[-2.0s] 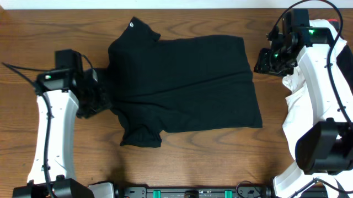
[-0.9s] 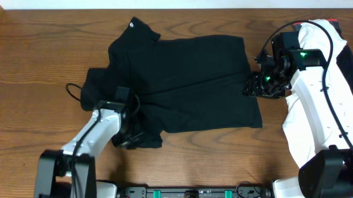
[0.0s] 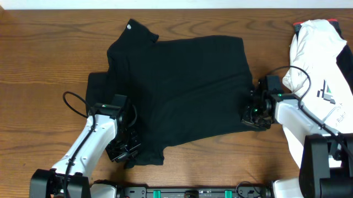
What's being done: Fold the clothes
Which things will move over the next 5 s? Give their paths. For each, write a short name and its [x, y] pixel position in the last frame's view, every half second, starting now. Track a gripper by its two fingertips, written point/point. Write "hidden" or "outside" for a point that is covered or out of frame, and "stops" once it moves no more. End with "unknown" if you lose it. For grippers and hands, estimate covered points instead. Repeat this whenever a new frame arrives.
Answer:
black t-shirt: [172, 92] [177, 95] [181, 97] [182, 98] [182, 98] [190, 92] [193, 87] [188, 89] [182, 90] [182, 92] [181, 92]
robot's left gripper: [132, 157]/[134, 156] [130, 159]/[135, 157] [126, 126]/[141, 121] [130, 73]/[146, 71] [131, 76]/[147, 74] [130, 85]/[146, 83] [124, 83]/[144, 81] [128, 99]/[134, 98] [111, 103]/[117, 101] [105, 104]/[117, 101] [98, 90]/[118, 86]
robot's right gripper: [243, 121]/[245, 121] [259, 142]/[260, 143] [248, 87]/[253, 89] [235, 68]/[239, 69] [228, 52]/[230, 53] [242, 40]/[243, 40] [237, 40]/[247, 44] [234, 52]/[236, 52] [240, 88]/[242, 89] [257, 99]/[257, 99] [253, 83]/[261, 85]

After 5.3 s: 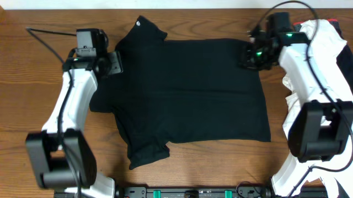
robot's left gripper: [104, 63]/[120, 61] [116, 72]/[124, 71] [111, 73]/[119, 72] [98, 74]/[117, 71] [96, 89]/[115, 81] [114, 122]/[129, 113] [121, 128]/[121, 128] [115, 137]/[116, 137] [112, 140]/[115, 138] [105, 98]/[111, 95] [124, 86]/[130, 86]
robot's right gripper: [236, 64]/[239, 65] [179, 97]/[184, 95] [182, 118]/[184, 117] [187, 120]/[191, 118] [201, 75]/[207, 73] [214, 71]/[218, 71] [216, 68]/[219, 69] [219, 64]/[231, 68] [232, 65]/[242, 68] [231, 63]/[242, 65] [249, 88]/[254, 90]

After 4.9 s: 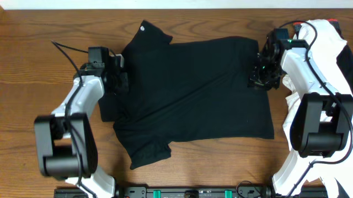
robot's left gripper: [123, 84]/[130, 84] [115, 87]/[121, 87] [98, 85]/[117, 83] [89, 109]/[111, 100] [112, 149]/[130, 137] [127, 156]/[142, 149] [135, 161]/[145, 159] [141, 154]/[142, 154] [140, 121]/[140, 121] [134, 130]/[146, 126] [145, 140]/[161, 139]
robot's right gripper: [249, 86]/[255, 88] [251, 98]/[254, 99] [241, 95]/[250, 98] [247, 84]/[262, 87] [247, 107]/[264, 112] [245, 115]/[262, 120] [245, 114]/[262, 119] [246, 114]/[263, 119] stops

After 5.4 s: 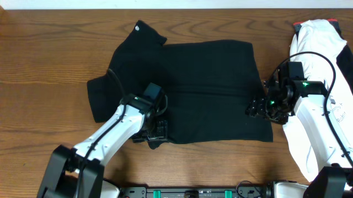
robot's left gripper: [147, 138]/[165, 137] [158, 144]/[159, 144] [162, 127]/[163, 127] [153, 118]/[171, 121] [161, 129]/[173, 133] [166, 129]/[167, 129] [167, 109]/[171, 111] [148, 119]/[164, 122] [131, 112]/[149, 110] [134, 111]/[147, 110] [133, 112]/[144, 112]

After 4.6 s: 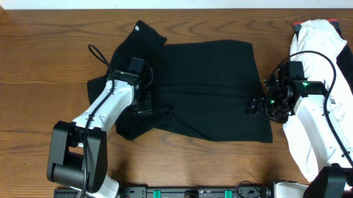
black t-shirt: [180, 89] [180, 89] [180, 89] [180, 88] [180, 87] [180, 87] [180, 86] [180, 85] [179, 82] [177, 79] [176, 78]
robot's left gripper: [135, 110]/[147, 109] [132, 113]/[142, 112] [135, 120]/[136, 119] [133, 107]/[133, 107] [130, 105]/[131, 105] [130, 105]/[131, 105] [130, 105]/[131, 105] [130, 106]/[130, 106] [126, 100]/[127, 100] [120, 97]/[121, 97] [121, 94]/[121, 94]
robot's right gripper: [247, 110]/[265, 116] [247, 110]/[265, 116] [249, 111]/[267, 116] [258, 110]/[277, 118] [263, 117]/[281, 127] [251, 130]/[265, 141] [254, 133]/[261, 139] [254, 135]/[254, 135] [260, 127]/[260, 127] [262, 111]/[262, 111] [259, 103]/[259, 103]

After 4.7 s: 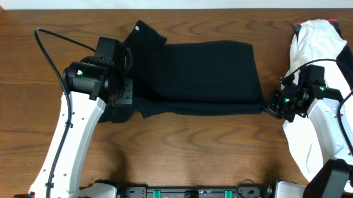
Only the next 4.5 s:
robot's left gripper: [119, 93]/[120, 93] [123, 92]/[124, 93] [127, 85]/[128, 85] [127, 75]/[128, 76] [128, 69]/[128, 69] [107, 74]/[133, 80] [118, 98]/[141, 96] [109, 112]/[130, 107] [122, 109]/[123, 109] [119, 111]/[120, 111]
robot's right gripper: [262, 107]/[262, 107] [257, 97]/[257, 97] [254, 91]/[254, 91] [255, 85]/[255, 85] [256, 84]/[256, 84] [254, 91]/[256, 92] [252, 99]/[255, 102] [251, 104]/[257, 108] [254, 105]/[260, 109] [222, 105]/[222, 105]

